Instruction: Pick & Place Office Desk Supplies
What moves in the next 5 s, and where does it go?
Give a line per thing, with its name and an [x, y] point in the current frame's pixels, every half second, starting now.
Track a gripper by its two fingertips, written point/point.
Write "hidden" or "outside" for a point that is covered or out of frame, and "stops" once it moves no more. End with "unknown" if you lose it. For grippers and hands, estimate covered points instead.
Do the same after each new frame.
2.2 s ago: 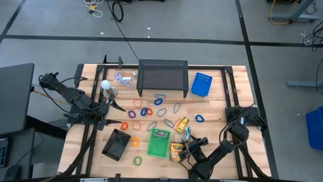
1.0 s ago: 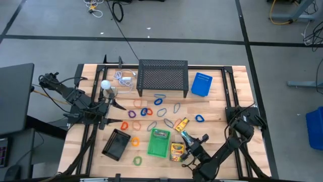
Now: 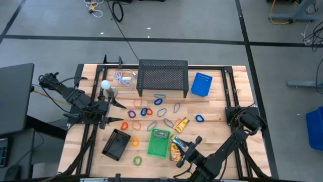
blue battery pack: [179, 143] [173, 150] [163, 158] [153, 172] [157, 172] [170, 149] [168, 140] [163, 141] [161, 141] [160, 138] [160, 138]
robot's right gripper: [175, 142]/[178, 139] [170, 148]/[172, 145] [158, 160]/[159, 156] [151, 174]/[150, 169] [156, 172]/[154, 168] [166, 152]/[165, 147] [164, 141]/[163, 137] [160, 145]/[160, 141] [158, 144]/[158, 140] [159, 141]/[159, 138] [159, 140]/[160, 137]

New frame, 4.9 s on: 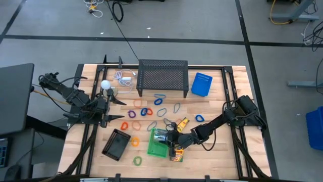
robot's right gripper: [159, 141]/[159, 137] [159, 142]/[159, 136] [157, 140]/[158, 135] [157, 137]/[158, 133] [157, 140]/[158, 136] [156, 140]/[158, 130] [156, 139]/[158, 131] [158, 142]/[159, 135] [167, 153]/[168, 146] [175, 165]/[176, 158] [182, 160]/[183, 154]

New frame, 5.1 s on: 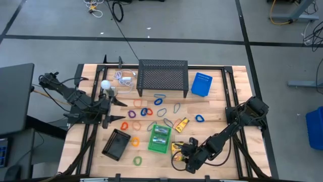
yellow and green crayon box: [178, 151] [180, 148] [183, 145] stops
robot's left gripper: [128, 106]/[126, 117] [132, 108]/[131, 119] [132, 109]/[131, 120] [131, 113]/[128, 125] [127, 112]/[123, 123] [127, 111]/[123, 123] [127, 109]/[124, 121] [127, 107]/[125, 119] stops
robot's right gripper: [182, 160]/[184, 154] [193, 147]/[195, 141] [194, 148]/[196, 144] [186, 149]/[189, 143] [193, 137]/[199, 131] [203, 128]/[205, 120] [202, 125]/[203, 119] [200, 123]/[199, 117] [200, 124]/[200, 118] [197, 120]/[197, 120] [193, 117]/[193, 117]

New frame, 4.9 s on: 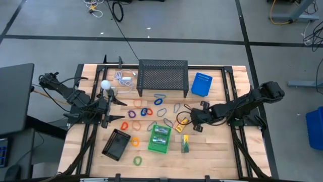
thick blue hair tie: hidden [195, 106] [193, 103] [196, 99] [201, 90] [203, 83] [201, 82] hidden hidden hidden hidden
robot's right gripper: [194, 117]/[194, 117] [194, 111]/[194, 111] [192, 106]/[192, 106] [193, 102]/[193, 102] [200, 88]/[200, 88] [202, 82]/[202, 82] [199, 81]/[199, 81] [199, 84]/[199, 84] [198, 86]/[198, 86] stops

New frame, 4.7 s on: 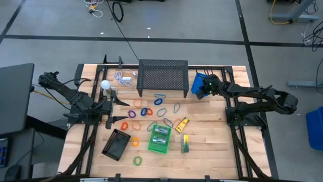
robot's right gripper: [199, 88]/[199, 88] [198, 89]/[200, 87] [195, 89]/[200, 85] [195, 96]/[198, 91] [193, 110]/[195, 103] [187, 113]/[187, 106] [183, 112]/[181, 106] [180, 113]/[178, 106] [180, 114]/[177, 107] stops

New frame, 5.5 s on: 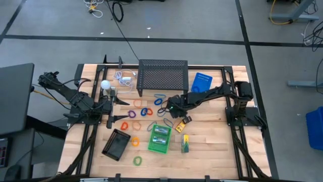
thin light blue hair band: hidden hidden hidden [158, 109] [165, 99] [173, 88] [181, 79] [190, 76] [198, 73] [199, 75] [198, 76]
robot's right gripper: [178, 112]/[177, 111] [176, 111]/[176, 111] [172, 111]/[172, 111] [159, 110]/[159, 110] [157, 109]/[157, 109] [165, 97]/[165, 97] [182, 78]/[182, 78] [193, 71]/[193, 71] [198, 75]/[198, 75] [200, 80]/[200, 80] [201, 84]/[201, 84]

